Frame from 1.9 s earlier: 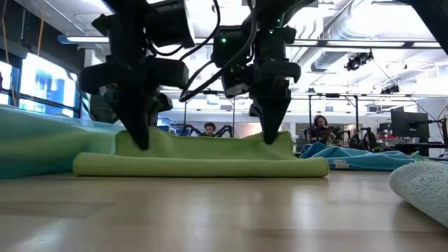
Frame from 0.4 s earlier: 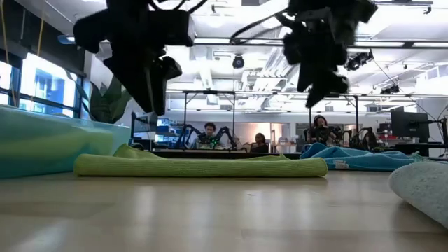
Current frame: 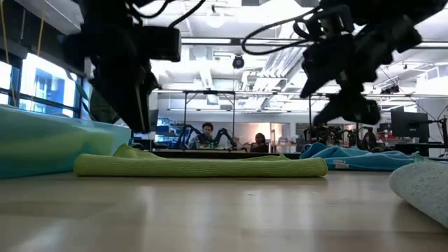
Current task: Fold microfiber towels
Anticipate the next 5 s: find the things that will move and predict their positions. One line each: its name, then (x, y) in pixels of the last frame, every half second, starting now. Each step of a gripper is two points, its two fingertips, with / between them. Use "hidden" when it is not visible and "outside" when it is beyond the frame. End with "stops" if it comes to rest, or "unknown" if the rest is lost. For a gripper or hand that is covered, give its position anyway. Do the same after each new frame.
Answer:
green microfiber towel: (200, 165) (200, 165) (200, 166) (226, 166) (228, 167) (228, 167) (228, 167) (229, 167) (220, 164) (212, 162) (190, 157)
robot's left gripper: (147, 132)/(141, 131) (179, 143)/(182, 143) (208, 166)/(213, 168) (251, 164)/(259, 164) (242, 170)/(249, 171) (243, 169)/(251, 170) (244, 169)/(252, 169) (245, 168)/(252, 169) (238, 108)/(244, 99) (191, 34)/(197, 16) (146, 3)/outside
robot's right gripper: (300, 98)/(312, 123) (304, 115)/(322, 135) (309, 143)/(334, 164) (312, 158)/(339, 179) (336, 161)/(365, 181) (320, 157)/(348, 176) (322, 161)/(342, 175) (334, 170)/(335, 171) (337, 149)/(337, 149) (282, 120)/(282, 120) (202, 124)/(202, 124)

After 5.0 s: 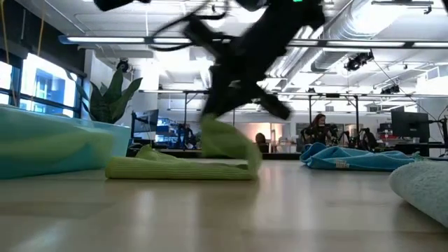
green microfiber towel: (190, 157) (153, 157) (142, 155) (135, 156) (128, 157) (124, 158) (120, 159) (118, 160) (124, 160) (166, 160) (217, 160)
robot's left gripper: (146, 3)/outside (105, 10)/outside (104, 4)/outside (104, 4)/outside (101, 3)/outside (101, 3)/outside (101, 3)/outside (103, 3)/outside (105, 3)/outside (110, 4)/outside outside
robot's right gripper: (202, 124)/(202, 124) (138, 125)/(138, 125) (123, 120)/(123, 120) (117, 115)/(117, 115) (91, 125)/(91, 125) (76, 123)/(81, 129) (61, 96)/(85, 131) (130, 121)/(155, 136) (151, 146)/(169, 149) (211, 181)/(221, 175) (264, 107)/(266, 105)

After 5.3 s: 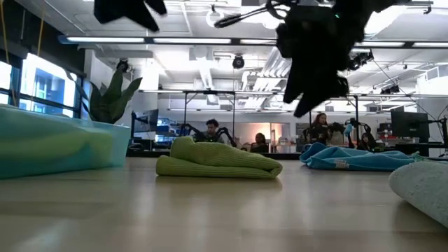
green microfiber towel: (217, 160) (217, 160) (217, 160) (217, 160) (217, 160) (217, 160) (217, 160) (217, 160) (214, 161) (209, 161) (203, 162)
robot's left gripper: (158, 29)/(165, 14) (188, 122)/(204, 111) (163, 138)/(181, 131) (189, 114)/(205, 101) (154, 93)/(158, 86) (178, 96)/(185, 78) (183, 119)/(196, 98) (184, 154)/(200, 142) (196, 168)/(211, 153) (192, 169)/(197, 165) (194, 160)/(194, 160)
robot's right gripper: (285, 104)/(295, 116) (295, 135)/(311, 153) (290, 137)/(305, 157) stops

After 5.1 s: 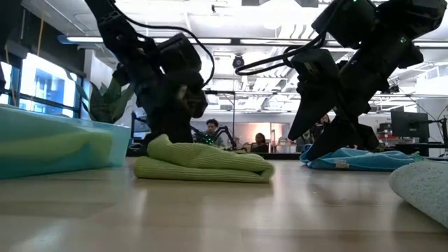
green microfiber towel: (202, 162) (157, 140) (67, 105) (40, 111) (41, 114) (43, 116) stops
blue microfiber towel: (356, 159) (356, 159) (356, 159) (356, 159) (356, 159) (356, 159) (356, 159) (356, 159) (356, 159) (356, 159) (343, 159)
robot's left gripper: (193, 159)/(193, 159) (172, 111)/(172, 111) (69, 59)/(69, 59) (25, 90)/(25, 90) (40, 108)/(41, 104) (59, 98)/(62, 96) (133, 45)/(139, 34) outside outside outside outside
robot's right gripper: (290, 140)/(306, 159) (290, 142)/(302, 157) (290, 142)/(302, 157) (290, 142)/(302, 157) (290, 142)/(302, 157) (289, 142)/(301, 157) (277, 129)/(294, 150) (270, 101)/(285, 122) (356, 112)/(371, 111) (377, 159)/(400, 155) (326, 162)/(348, 166)

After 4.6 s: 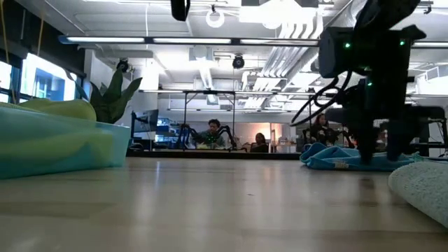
blue microfiber towel: (356, 159) (340, 159) (335, 159) (335, 159) (335, 159) (322, 160) (311, 162) stops
robot's left gripper: outside outside outside (230, 8)/outside (230, 5)/outside (230, 4)/outside (230, 6)/outside (216, 46)/(211, 33) (217, 90)/(213, 80) (227, 76)/(226, 62) (235, 104)/(230, 100)
robot's right gripper: (367, 164)/(390, 162) (316, 158)/(337, 164) (286, 131)/(304, 138) (314, 132)/(335, 134) (320, 153)/(343, 155) (293, 164)/(316, 168) (263, 114)/(284, 121) (287, 102)/(309, 106) (318, 116)/(338, 115) (319, 119)/(333, 115) (336, 156)/(353, 152)

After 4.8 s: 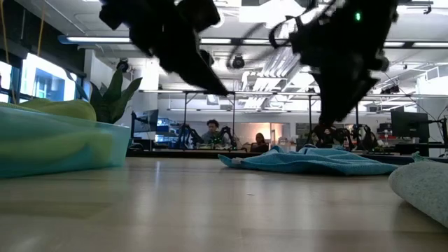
blue microfiber towel: (311, 162) (311, 162) (312, 162) (311, 153) (304, 138) (294, 130) (289, 128) (288, 122) stops
robot's left gripper: (227, 91)/(222, 85) (240, 103)/(236, 98) (242, 101)/(238, 95) (243, 99)/(237, 97) (251, 89)/(245, 88) (269, 61)/(268, 57) (263, 99)/(264, 101) (255, 110)/(254, 113) (245, 118)/(244, 124) (229, 137)/(228, 138) (227, 138)/(227, 138)
robot's right gripper: (325, 125)/(336, 120) (310, 166)/(331, 167) (320, 170)/(332, 170) (322, 157)/(323, 157) (305, 97)/(305, 97) (277, 72)/(277, 72) (269, 67)/(269, 67) (257, 52)/(257, 52) (261, 35)/(261, 35) (271, 42)/(271, 42) (279, 45)/(279, 45)

